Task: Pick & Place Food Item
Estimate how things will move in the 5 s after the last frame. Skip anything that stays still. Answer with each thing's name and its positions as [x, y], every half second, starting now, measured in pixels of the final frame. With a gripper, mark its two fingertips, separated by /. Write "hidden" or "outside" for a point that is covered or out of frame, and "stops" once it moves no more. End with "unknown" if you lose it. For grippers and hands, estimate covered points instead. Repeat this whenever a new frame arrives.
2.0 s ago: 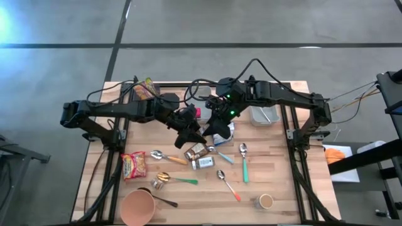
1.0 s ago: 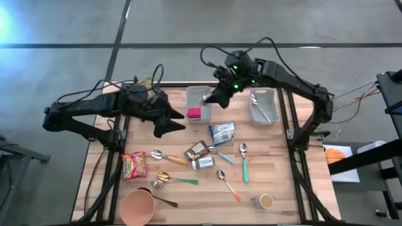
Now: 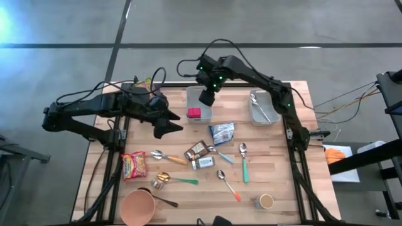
robot's right gripper: [205, 99]/[207, 94] [206, 106]/[208, 100] [205, 110]/[208, 105] [205, 116]/[206, 111] [207, 119]/[208, 113] [207, 120]/[207, 114] [207, 121]/[207, 113] [206, 122]/[207, 114] [207, 121]/[208, 113] [205, 113]/[207, 104] [213, 103]/[217, 94]

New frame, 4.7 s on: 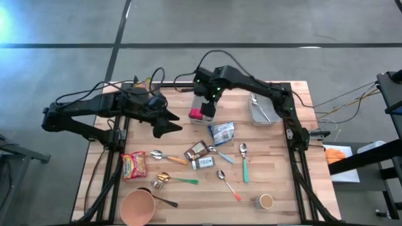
robot's left gripper: [179, 119]/[182, 128] [176, 118]/[178, 128] [175, 119]/[179, 128] [175, 119]/[179, 128] [175, 119]/[179, 127] [175, 120]/[179, 128] [175, 120]/[179, 128] [175, 120]/[179, 127] [175, 120]/[179, 127] [188, 117]/[191, 126] [199, 121]/[203, 130]
robot's right gripper: [205, 110]/[207, 101] [225, 105]/[230, 97] [234, 121]/[240, 117] [238, 132]/[245, 130] [231, 130]/[238, 130] [229, 130]/[233, 130] [229, 129]/[230, 129] [229, 130]/[229, 130] [228, 130]/[228, 130] [233, 131]/[233, 131] [228, 137]/[228, 137]

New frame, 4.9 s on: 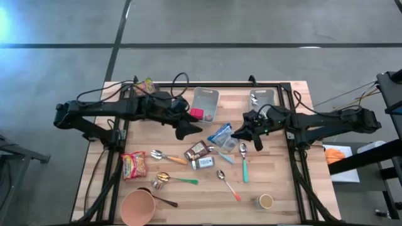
blue and silver snack packet: [224, 137] [212, 143] [204, 140] [200, 141] [200, 141] [200, 143] [199, 144] [199, 145] [197, 145] [190, 140] [171, 124]
robot's left gripper: [199, 121]/[202, 130] [204, 118]/[205, 130] [204, 121]/[204, 134] [204, 123]/[203, 136] [205, 125]/[203, 135] [205, 126]/[204, 133] [204, 130]/[204, 131] [204, 132]/[204, 132] [203, 134]/[203, 134] [197, 130]/[197, 130] [167, 106]/[167, 106]
robot's right gripper: [230, 136]/[230, 136] [220, 139]/[220, 139] [209, 138]/[209, 138] [208, 137]/[208, 137] [208, 137]/[208, 137] [208, 138]/[208, 138] [208, 140]/[208, 140] [207, 139]/[207, 139] [209, 142]/[207, 138] [211, 145]/[206, 134] [212, 147]/[207, 135]

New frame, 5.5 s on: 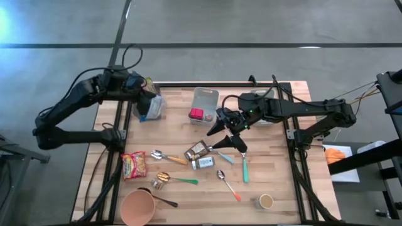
blue and silver snack packet: [151, 107] [148, 102] [146, 96] [146, 93] [148, 93] [148, 97] [147, 99] [145, 101] [146, 102] [147, 104] [148, 105]
robot's left gripper: [155, 95]/[155, 95] [149, 88]/[149, 88] [148, 86]/[148, 86] [148, 85]/[148, 85] [153, 85]/[153, 85] [151, 93]/[151, 93] [151, 93]/[151, 93] [144, 90]/[144, 90] [141, 92]/[142, 92] [140, 98]/[141, 99] [141, 97]/[142, 98]
robot's right gripper: [212, 147]/[207, 136] [214, 149]/[209, 137] [216, 151]/[211, 140] [216, 151]/[211, 140] [216, 151]/[211, 140] [216, 152]/[212, 141] [216, 152]/[212, 141] [216, 153]/[212, 142] [217, 157]/[213, 146] stops

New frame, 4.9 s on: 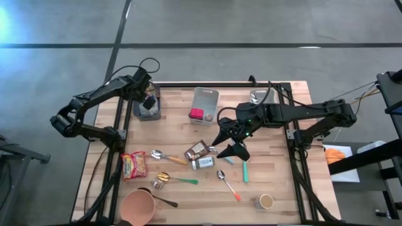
robot's left gripper: [141, 97]/[142, 97] [142, 96]/[142, 96] [143, 87]/[143, 87] [142, 89]/[145, 91] [139, 86]/[147, 91] [142, 109]/[148, 113] [144, 135]/[145, 141] [136, 144]/[140, 149] [142, 149]/[146, 153] stops
robot's right gripper: [217, 157]/[213, 146] [217, 158]/[213, 147] [218, 159]/[213, 148] [218, 159]/[213, 148] [218, 159]/[213, 148] [218, 159]/[213, 148] [219, 160]/[215, 149] [221, 165]/[216, 154] stops

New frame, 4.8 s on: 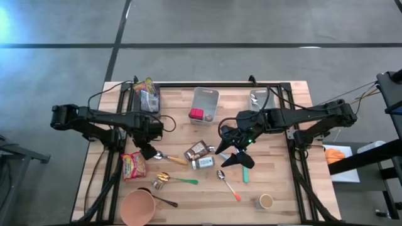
red and yellow snack packet: [134, 166] [134, 166] [133, 166] [133, 167] [132, 164] [134, 153] [137, 138] [137, 121] [138, 103] [139, 104] [141, 109]
robot's left gripper: [143, 149]/[146, 154] [141, 152]/[144, 156] [141, 153]/[144, 158] [142, 156]/[142, 157] [142, 155]/[142, 155] [145, 143]/[145, 143] [148, 132]/[148, 132] [148, 110]/[148, 110] [144, 87]/[144, 87] [147, 91]/[147, 91] [149, 101]/[149, 101]

